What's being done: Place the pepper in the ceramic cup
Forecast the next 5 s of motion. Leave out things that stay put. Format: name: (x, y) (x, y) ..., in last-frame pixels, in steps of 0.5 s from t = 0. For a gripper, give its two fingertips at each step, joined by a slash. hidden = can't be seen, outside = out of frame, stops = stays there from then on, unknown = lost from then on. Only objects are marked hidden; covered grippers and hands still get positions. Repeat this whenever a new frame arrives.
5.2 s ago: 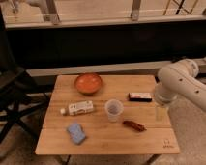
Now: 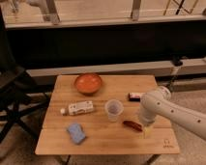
robot's right gripper: (145, 138)/(135, 117) (144, 138)/(135, 117) (144, 138)/(133, 118) (143, 138)/(133, 118) (143, 138)/(132, 118) (142, 138)/(132, 118) (142, 138)/(132, 119) (141, 138)/(131, 118) stops

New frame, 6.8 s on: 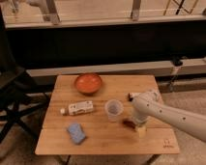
dark red chili pepper: (134, 126) (134, 126) (134, 126) (134, 126) (135, 127) (136, 127) (136, 126) (135, 125) (135, 123) (135, 122) (134, 120)
robot's right gripper: (139, 138)/(129, 118) (139, 137)/(130, 117) (139, 137)/(130, 117) (137, 134)/(131, 120) (135, 128)/(133, 125) (134, 127)/(134, 126) (134, 127)/(134, 126) (134, 126)/(133, 125) (133, 125)/(132, 124) (133, 124)/(133, 122) (133, 121)/(132, 119)

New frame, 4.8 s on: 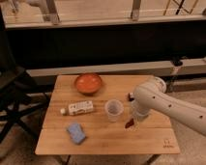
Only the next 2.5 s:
dark red chili pepper: (135, 121) (134, 118) (131, 119) (124, 121) (121, 118) (120, 114)
robot's right gripper: (133, 122)/(132, 121) (132, 120)/(132, 119) (130, 122)/(129, 120) (123, 123)/(122, 122) (116, 120)/(115, 118) (118, 114)/(117, 113)

